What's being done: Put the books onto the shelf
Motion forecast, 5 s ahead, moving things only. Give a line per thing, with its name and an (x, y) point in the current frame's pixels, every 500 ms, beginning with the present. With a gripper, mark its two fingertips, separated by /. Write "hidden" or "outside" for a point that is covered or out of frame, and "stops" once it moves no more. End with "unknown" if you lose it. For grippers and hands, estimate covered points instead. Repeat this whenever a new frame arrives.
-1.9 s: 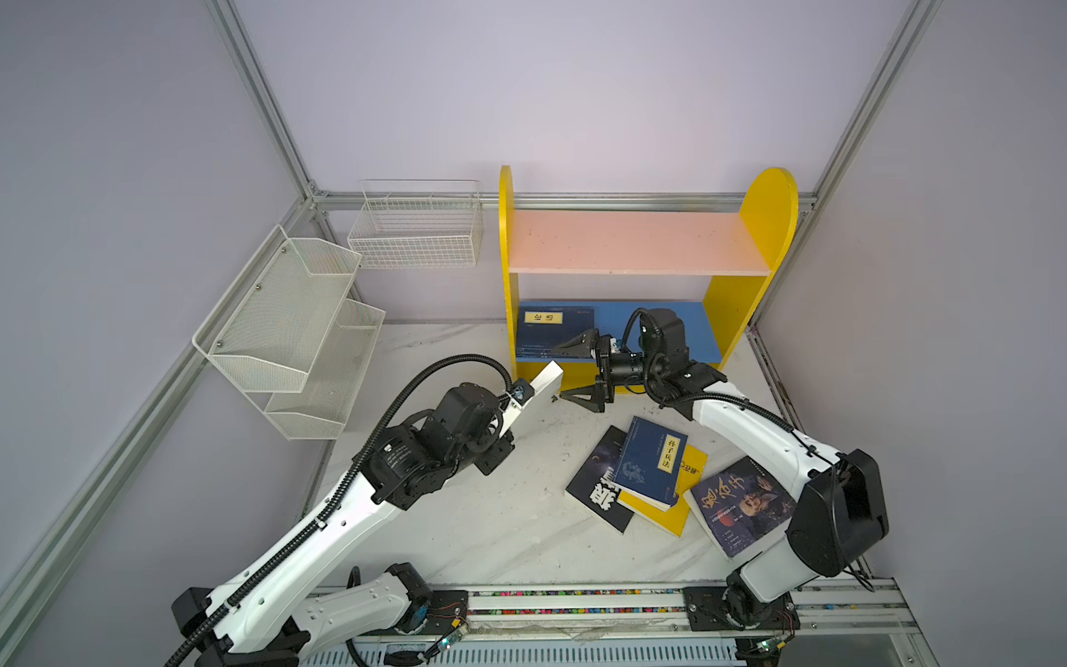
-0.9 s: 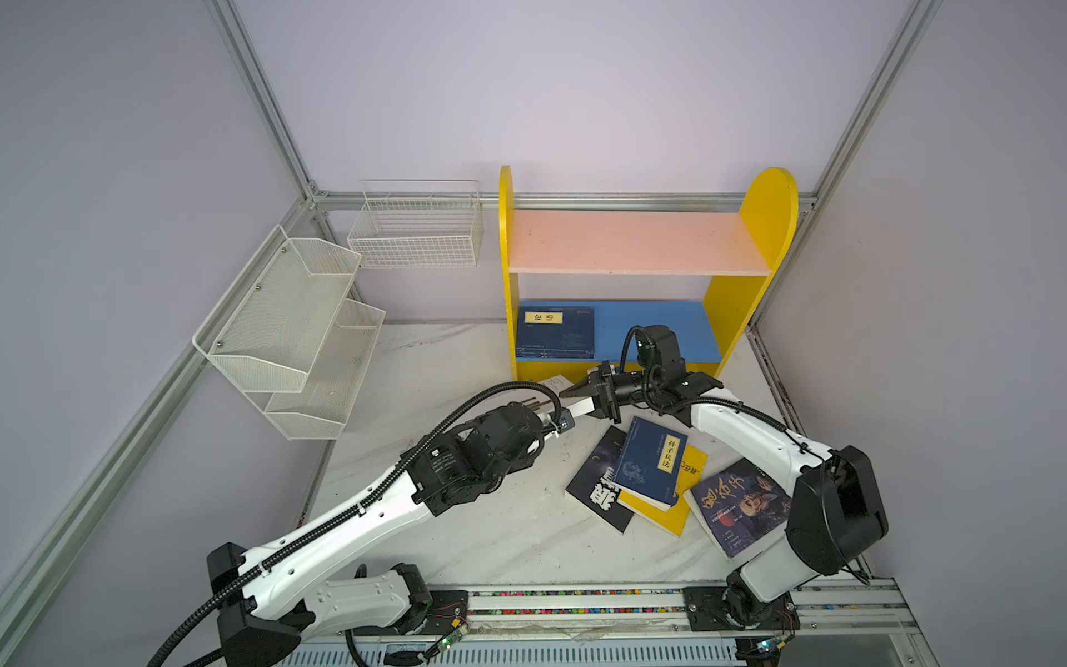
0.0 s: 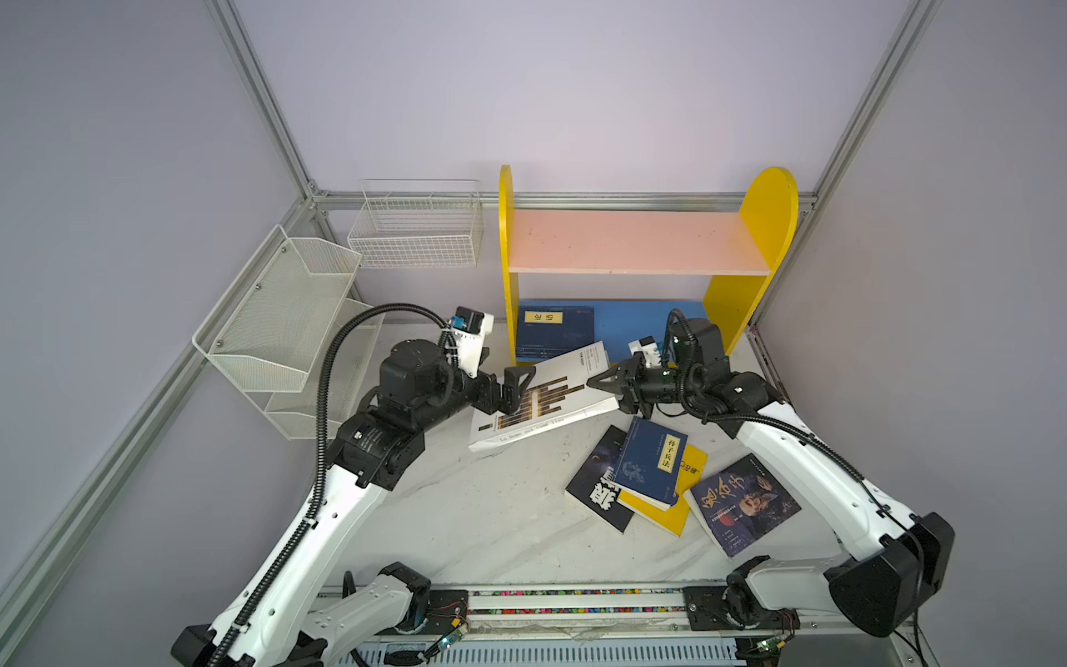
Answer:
large white book: (544, 399) (582, 303) (618, 232) (609, 204) (597, 208) (589, 220) (586, 229) (591, 234) (592, 238) (582, 238) (580, 238)
robot's left gripper: (491, 351)/(534, 369) (466, 308)/(493, 302) (455, 311)/(484, 304) (443, 310)/(475, 303) (444, 308)/(476, 300) (446, 314)/(477, 305) (444, 317)/(475, 308) (445, 322)/(477, 312) (447, 328)/(479, 318) stops
robot's right gripper: (587, 383)/(592, 393) (634, 309)/(639, 316) (657, 230)/(663, 237) (657, 211)/(657, 221) (650, 210)/(649, 220) (631, 222)/(631, 233) (628, 225)/(630, 244) (638, 216)/(649, 242) (646, 221)/(666, 240) (622, 224)/(644, 239) (636, 208)/(668, 226)

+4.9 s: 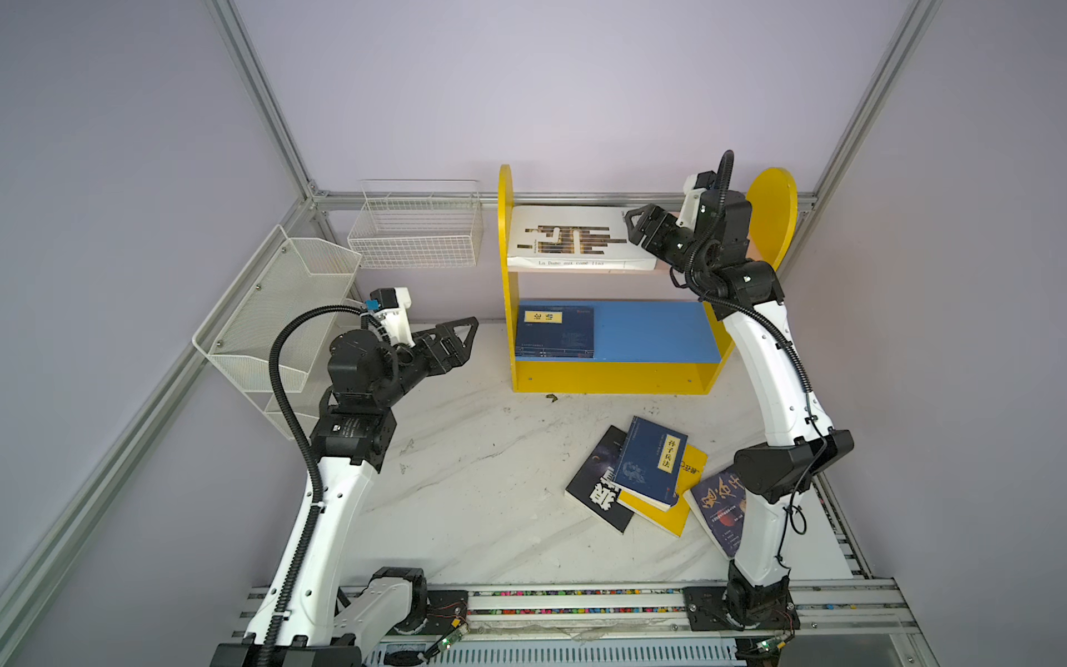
blue book with yellow label: (650, 462) (650, 462) (650, 462) (650, 462) (647, 459) (638, 442) (632, 432) (632, 424) (612, 367) (588, 342) (579, 333)
robot's left gripper: (443, 330)/(476, 321) (456, 347)/(486, 340) (526, 395)/(555, 392) (577, 460)/(611, 458) (599, 465)/(628, 462) (599, 459)/(628, 455) (602, 447)/(617, 442) (612, 436)/(614, 435) (593, 394)/(595, 393) (569, 368)/(570, 366) (564, 354)/(566, 353)
robot's right gripper: (627, 214)/(656, 230) (701, 263)/(734, 287) (677, 396)/(707, 424) (659, 456)/(687, 481) (646, 464)/(670, 484) (635, 453)/(655, 469) (635, 447)/(651, 458) (632, 442)/(651, 455) (639, 406)/(653, 430) (622, 383)/(622, 406) (592, 362)/(590, 385)

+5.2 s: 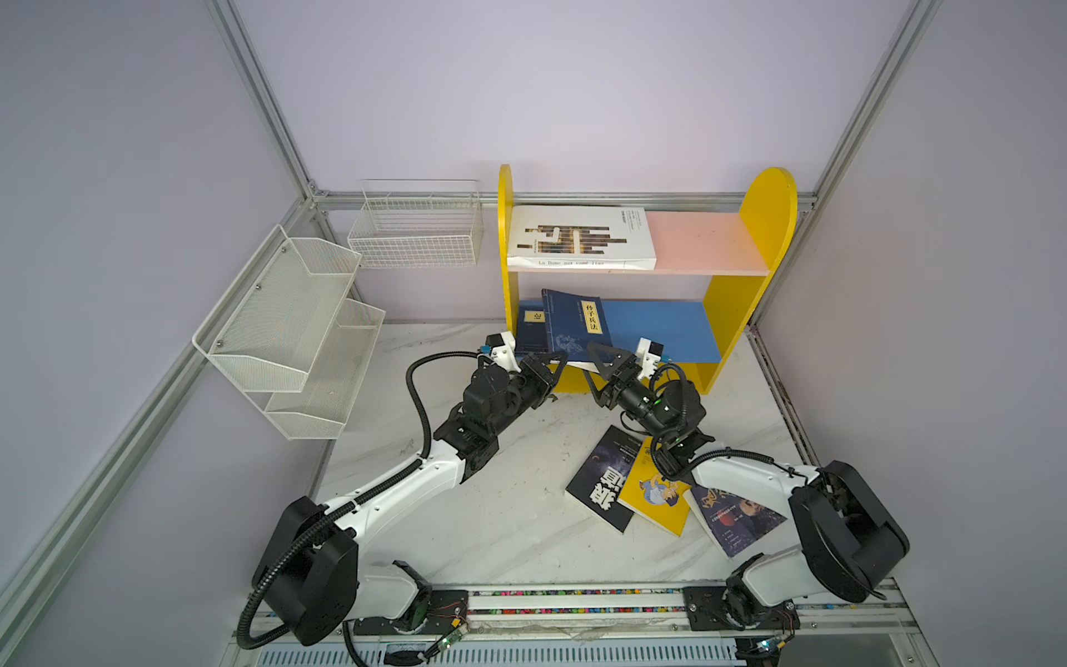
blue book with yellow label: (577, 330) (573, 332) (575, 344) (578, 360) (569, 355) (562, 334) (558, 328) (557, 325) stops
robot's left gripper: (564, 356)/(565, 354) (561, 357)/(562, 355) (533, 363)/(546, 340) (540, 378)/(551, 360) (547, 359)/(549, 357) (535, 336)/(536, 333) (537, 335)/(538, 333) (536, 344)/(540, 328) (491, 366)/(505, 340) (476, 377)/(491, 351) (477, 380)/(491, 353)
robot's right gripper: (587, 346)/(583, 367) (579, 338)/(577, 345) (595, 350)/(595, 354) (597, 374)/(596, 378) (590, 367)/(589, 374) (592, 357)/(589, 377) (584, 356)/(582, 365) (589, 349)/(589, 352) (596, 325)/(597, 328) (586, 329)/(587, 331) (585, 328)/(586, 330)

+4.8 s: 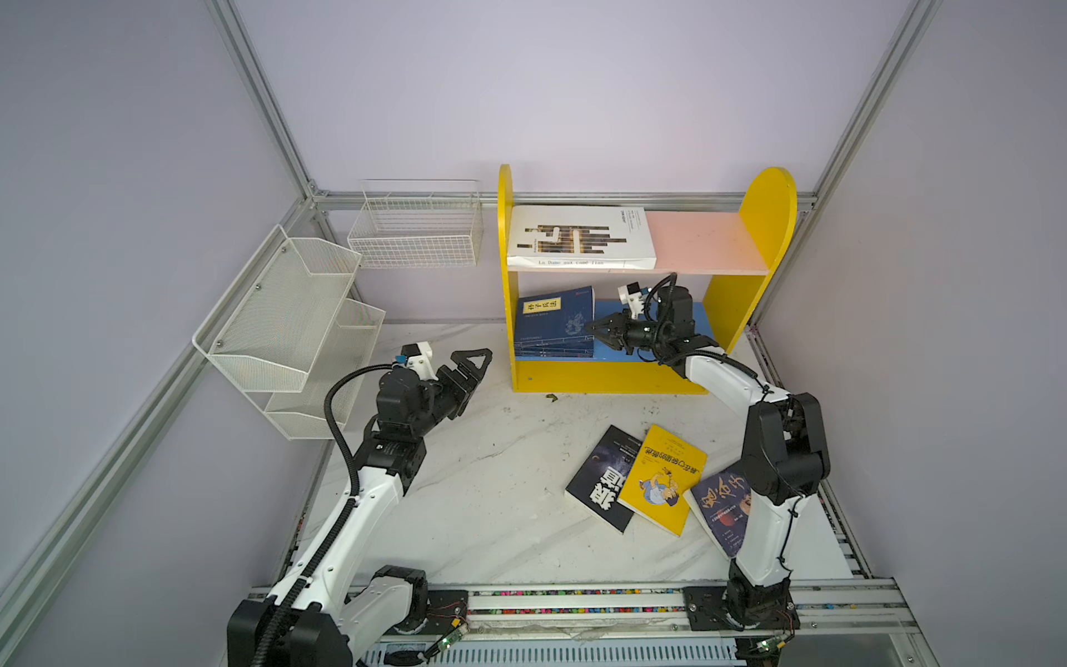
robot's left gripper: (476, 380)/(490, 353) (479, 379)/(492, 351) (481, 384)/(492, 355) (482, 386)/(492, 357) (485, 386)/(493, 356) (485, 389)/(493, 359) (486, 391)/(493, 361) stops

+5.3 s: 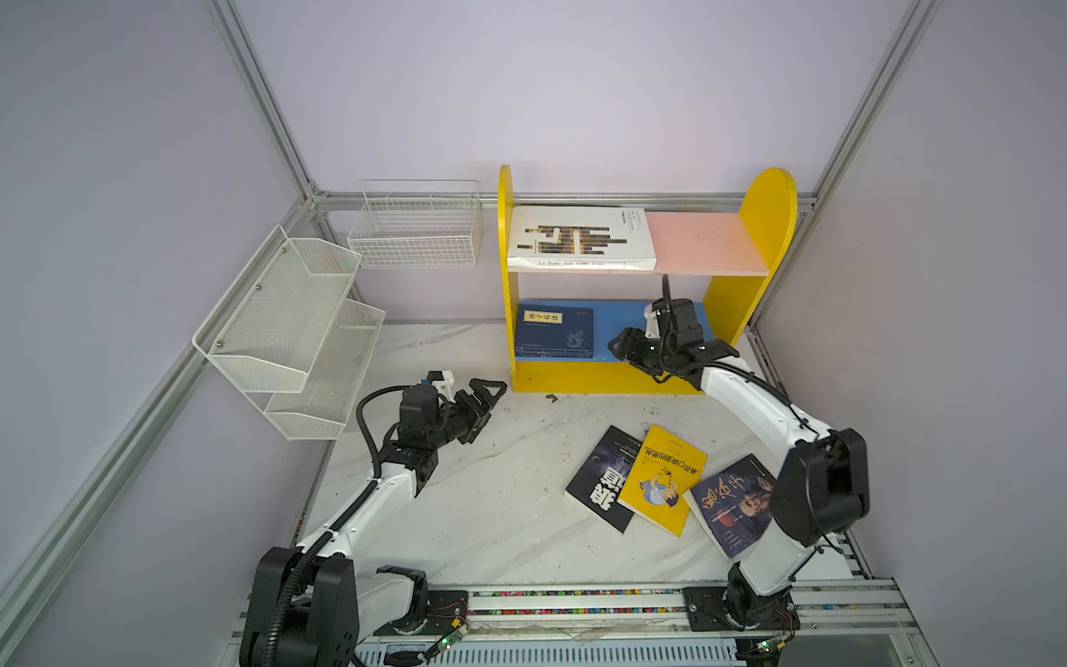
yellow book: (662, 480) (662, 480) (662, 480) (664, 478) (666, 475) (660, 456) (635, 409) (631, 399) (639, 403) (652, 390) (659, 352)
robot's left gripper: (490, 413)/(506, 385) (563, 441)/(595, 434) (604, 461)/(638, 461) (639, 468)/(670, 467) (657, 466)/(672, 461) (657, 465)/(660, 463) (624, 402)/(627, 401) (615, 392)/(617, 390) (615, 389)/(618, 385) (551, 373)/(575, 358) (534, 367)/(562, 354)
robot's right gripper: (608, 345)/(628, 355) (665, 434)/(689, 453) (685, 465)/(708, 489) (680, 479)/(706, 509) (670, 466)/(691, 495) (665, 459)/(685, 488) (642, 414)/(661, 432) (637, 407)/(641, 413) (644, 408)/(646, 410) (664, 413)/(665, 417) (663, 341)/(663, 345)

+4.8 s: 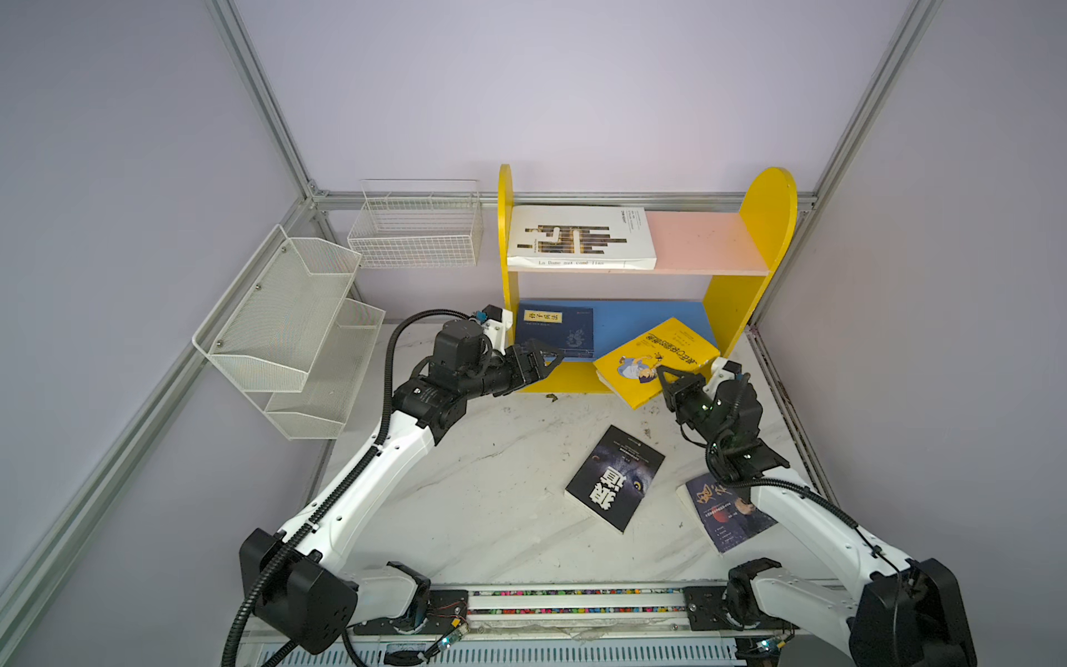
yellow book: (657, 362) (661, 338) (666, 338) stops
robot's left gripper: (536, 368)/(562, 355) (531, 365)/(558, 352) (531, 365)/(557, 352) (534, 362)/(559, 349) (538, 362)/(562, 348) (537, 365)/(562, 351) (536, 367)/(560, 353) (537, 368)/(560, 354) (536, 372)/(559, 357) (536, 373)/(559, 357) (538, 410)/(568, 397)
robot's right gripper: (661, 367)/(662, 372) (660, 336)/(661, 340) (670, 344)/(670, 349) (668, 336)/(669, 359) (663, 354)/(663, 362) (669, 349)/(669, 355) (672, 343)/(671, 355) (683, 335)/(680, 358) (678, 345)/(678, 357) (691, 357)/(691, 381) (682, 374)/(693, 397)

